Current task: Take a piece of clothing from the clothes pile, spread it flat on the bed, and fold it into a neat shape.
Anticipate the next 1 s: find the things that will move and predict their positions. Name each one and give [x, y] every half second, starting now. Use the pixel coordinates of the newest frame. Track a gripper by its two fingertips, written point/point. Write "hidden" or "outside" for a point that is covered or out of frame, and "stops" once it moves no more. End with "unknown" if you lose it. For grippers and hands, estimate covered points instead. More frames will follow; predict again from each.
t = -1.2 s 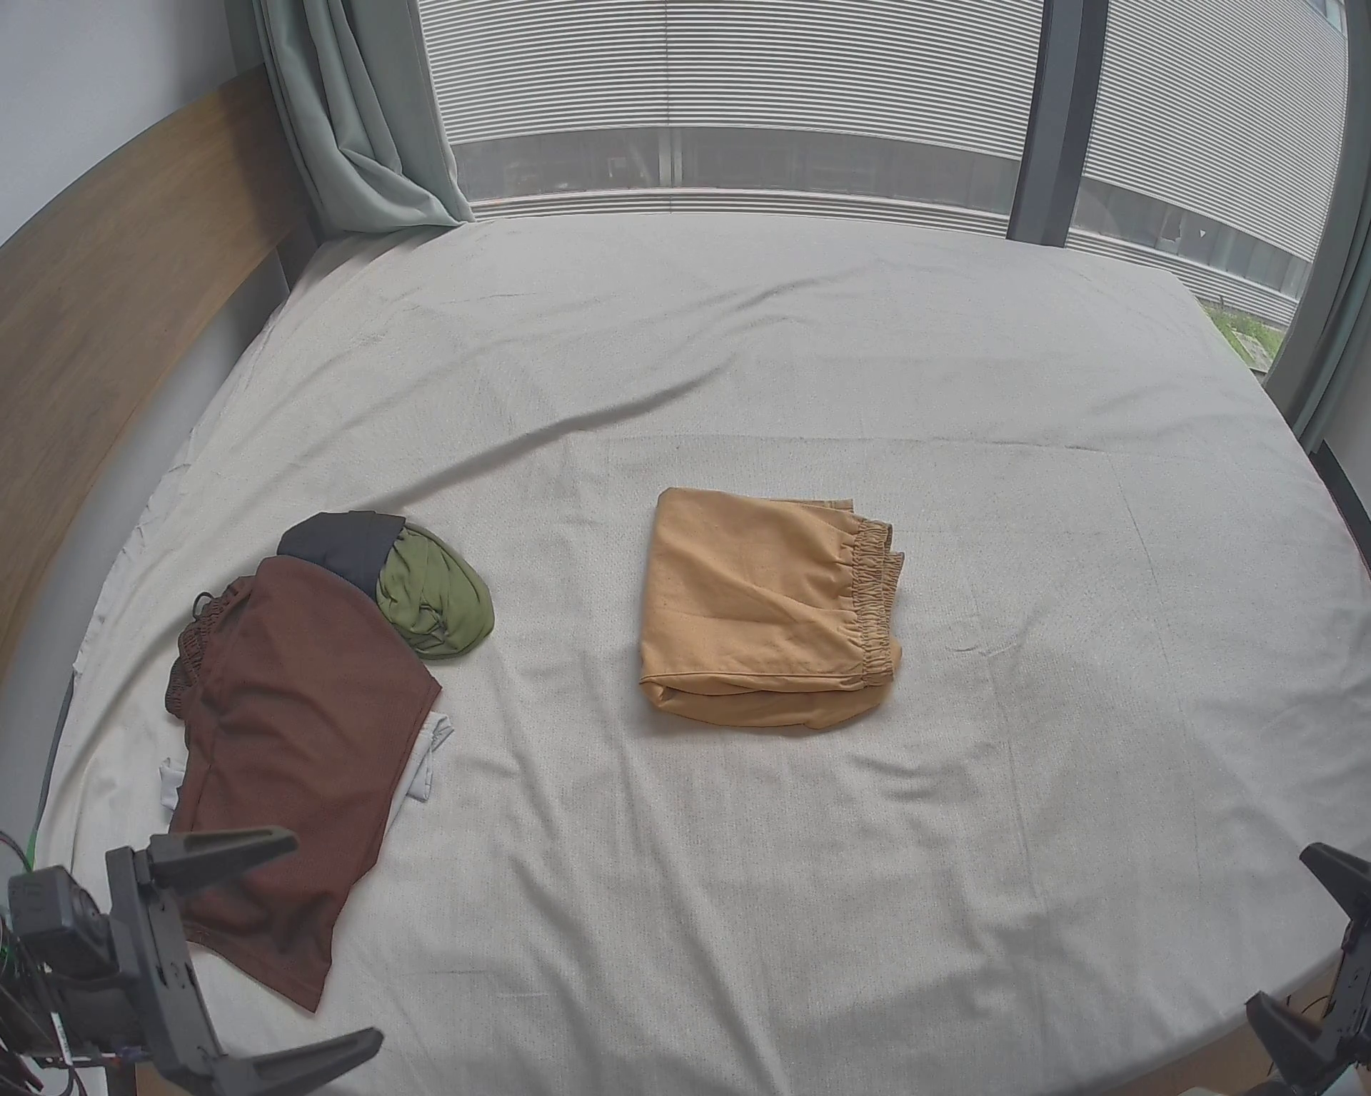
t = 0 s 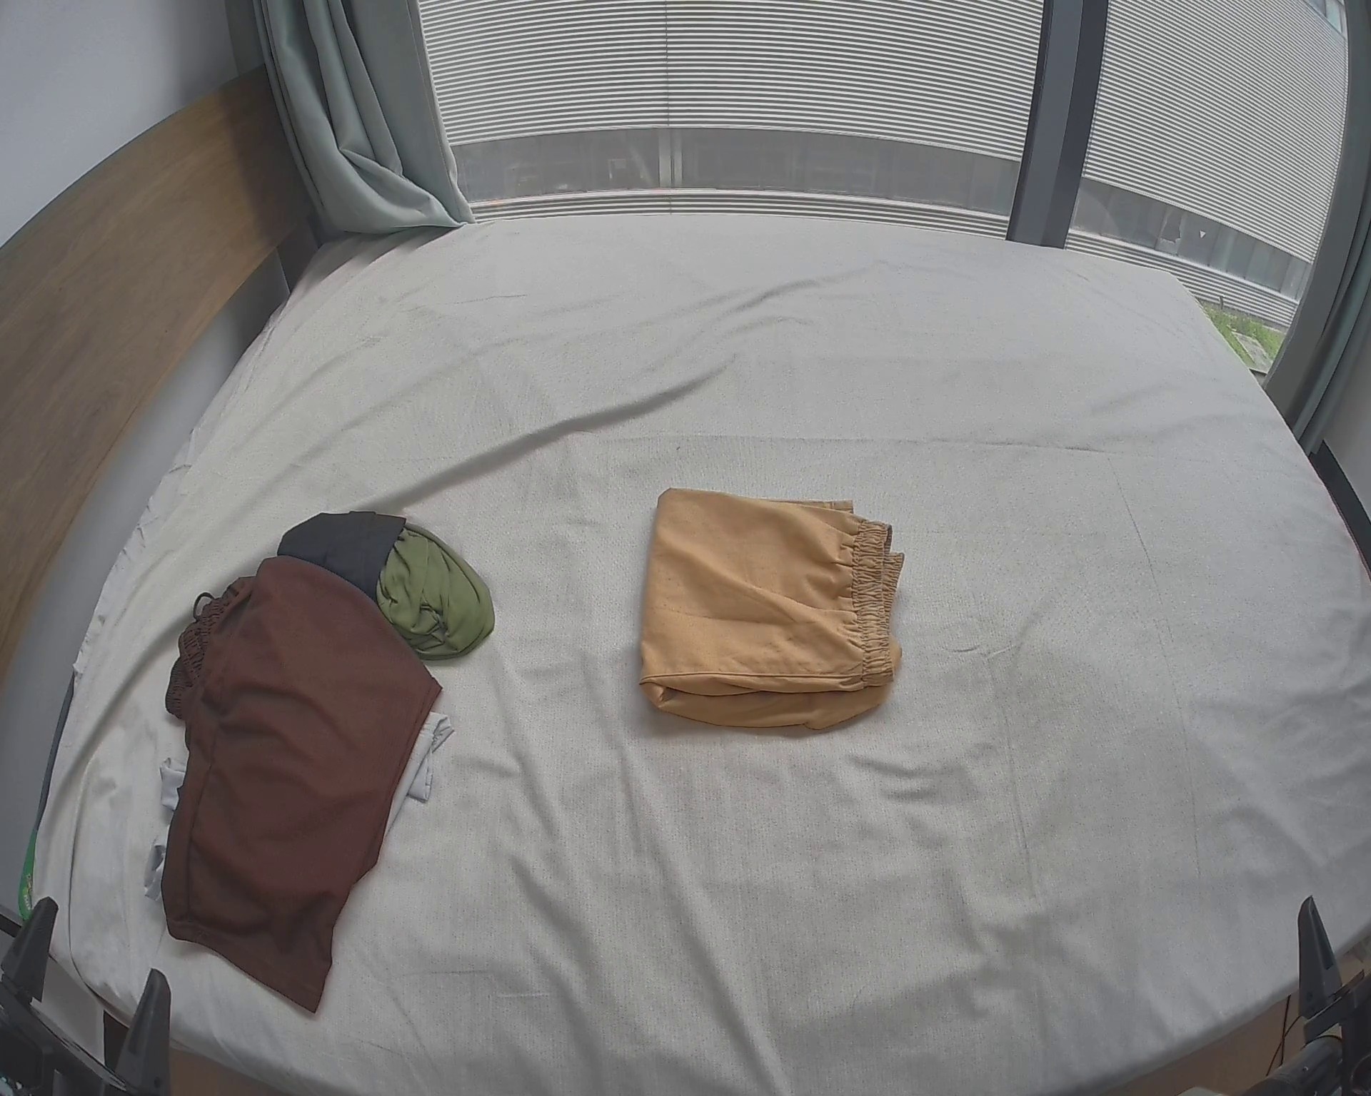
robot's right gripper: [1309, 899]/outside [1300, 909]/outside [1287, 922]/[1360, 868]

